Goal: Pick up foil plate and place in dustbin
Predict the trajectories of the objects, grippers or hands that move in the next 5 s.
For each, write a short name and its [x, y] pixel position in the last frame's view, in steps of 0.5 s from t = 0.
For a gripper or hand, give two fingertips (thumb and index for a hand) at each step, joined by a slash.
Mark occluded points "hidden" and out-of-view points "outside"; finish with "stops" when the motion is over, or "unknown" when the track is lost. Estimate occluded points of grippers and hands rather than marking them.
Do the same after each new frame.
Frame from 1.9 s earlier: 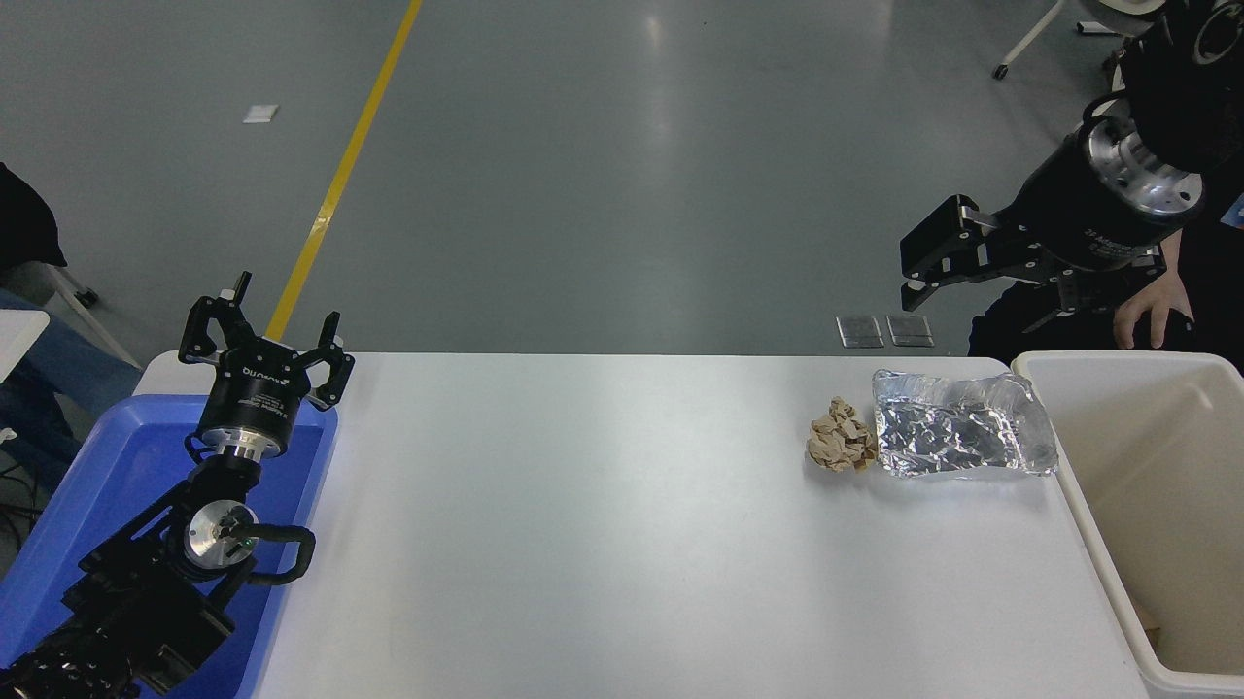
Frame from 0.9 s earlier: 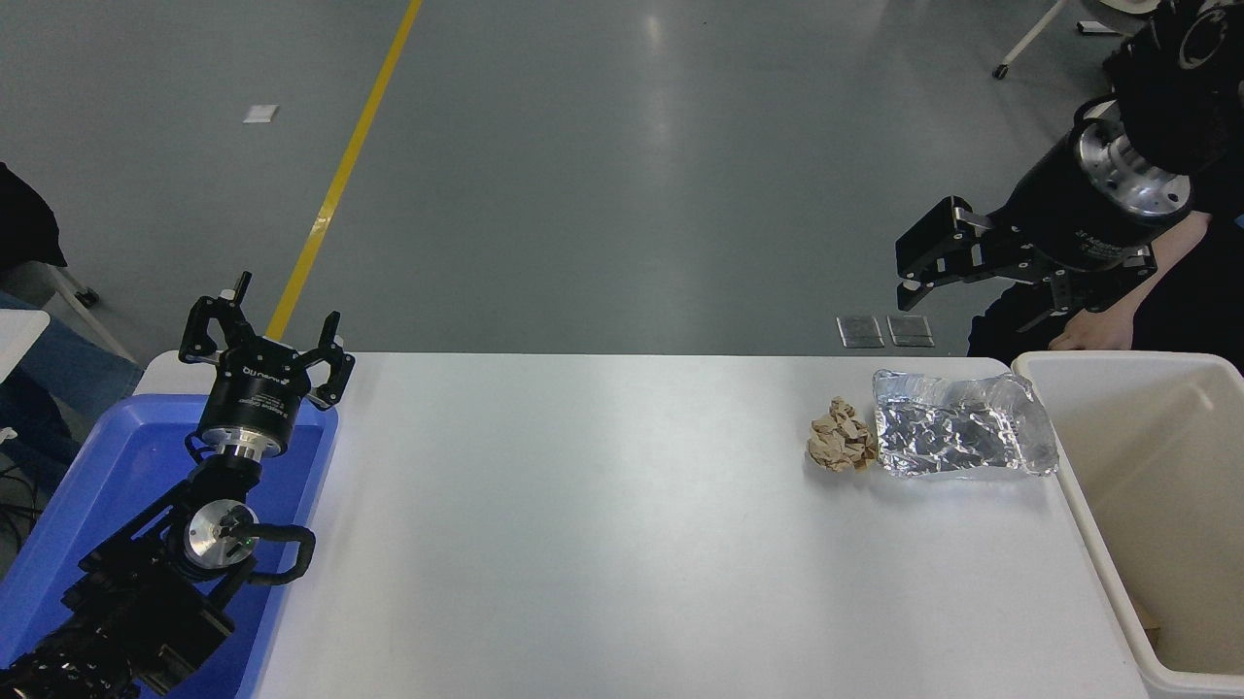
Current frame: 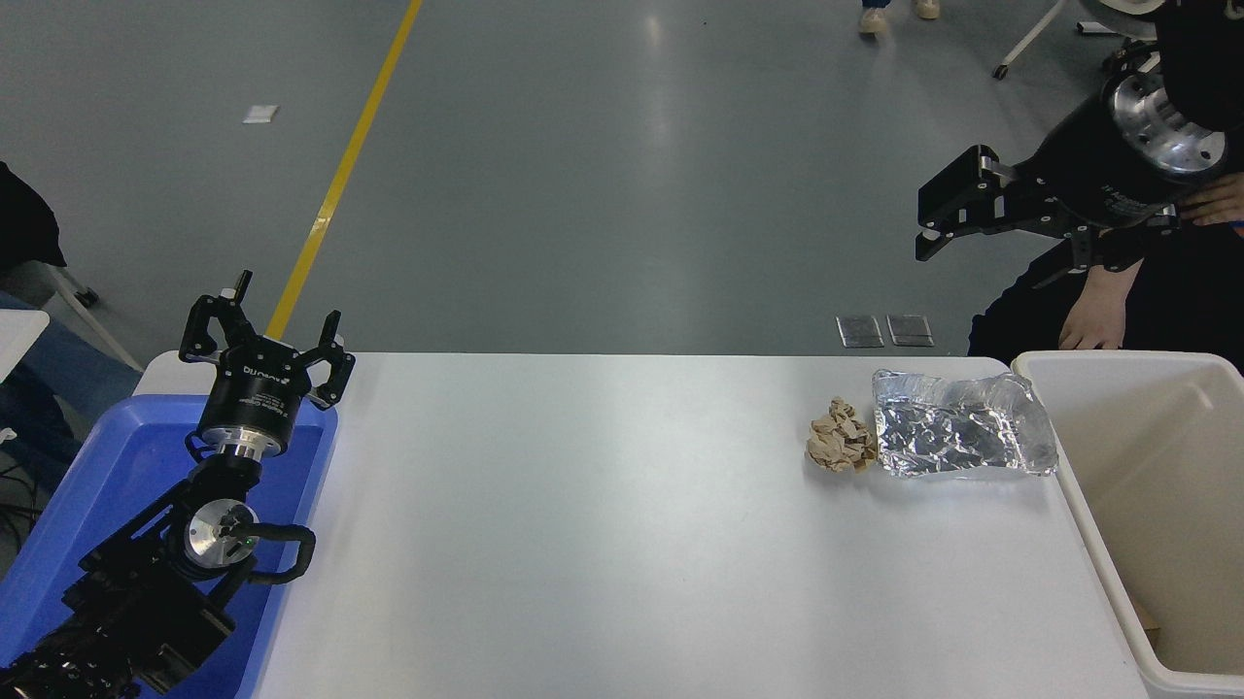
crinkled silver foil plate: [964, 423] [964, 423] [964, 423] [964, 423] [964, 423] [964, 423] [964, 423] [966, 423] [967, 418] [977, 396] [1020, 328]
human hand on the left: [1118, 351]/[1088, 361] [1161, 351]/[1139, 370] outside outside outside outside outside outside outside outside outside
human hand on the right: [1209, 181]/[1184, 200] [1213, 307]/[1179, 321] outside outside outside outside outside outside outside outside outside
robot's right gripper: [934, 256]/[1040, 280] [951, 227]/[1053, 257] [1040, 245]/[1132, 274] [1113, 323]/[1206, 347] [1069, 401]/[1150, 435] [1032, 439]/[1104, 476] [1027, 445]/[1088, 477] [1046, 462]/[1069, 474] [1054, 471]/[1054, 471] [1047, 462]/[1047, 462] [1114, 366]/[1114, 366]

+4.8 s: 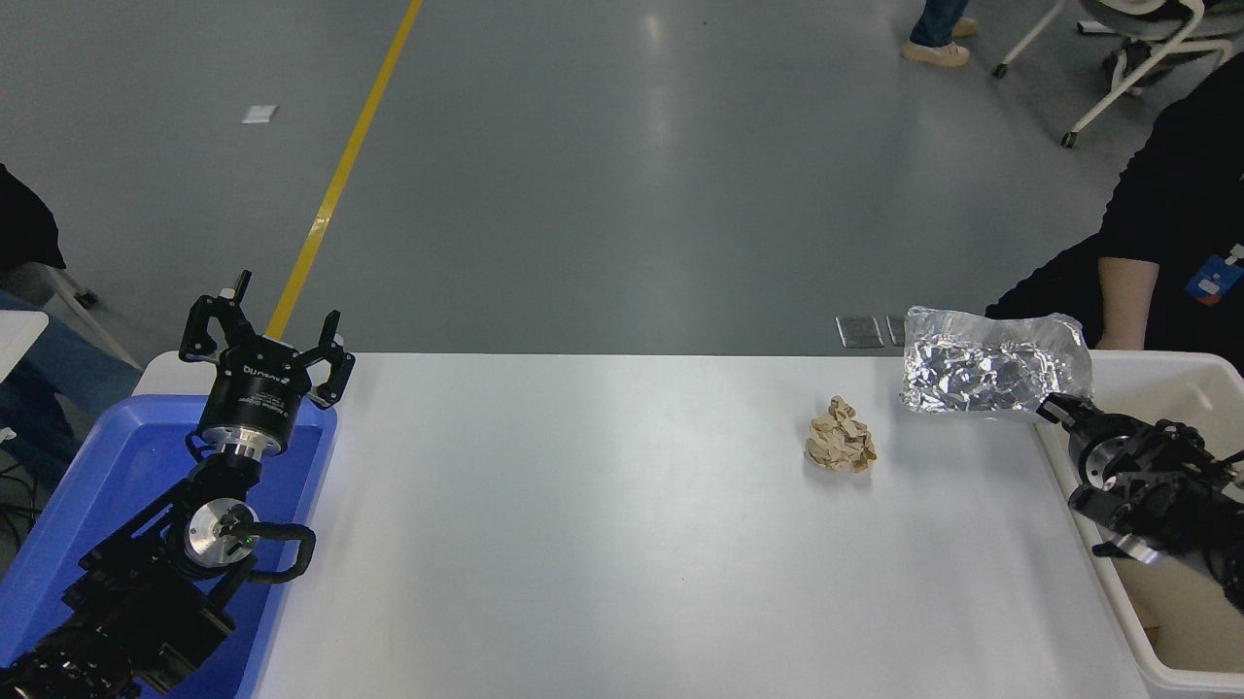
crinkled silver foil plate: [995, 361] [1070, 259] [1071, 169] [1102, 162] [1185, 235] [1230, 362] [1202, 489] [1139, 617] [1123, 614] stops
robot's right gripper: [1083, 406]/[1083, 406] [1171, 301]/[1171, 301] [1177, 211]/[1177, 211] [1188, 187]/[1188, 187] outside outside outside outside [1150, 185]/[1215, 243] [863, 136]/[950, 168] [832, 167]/[931, 186]

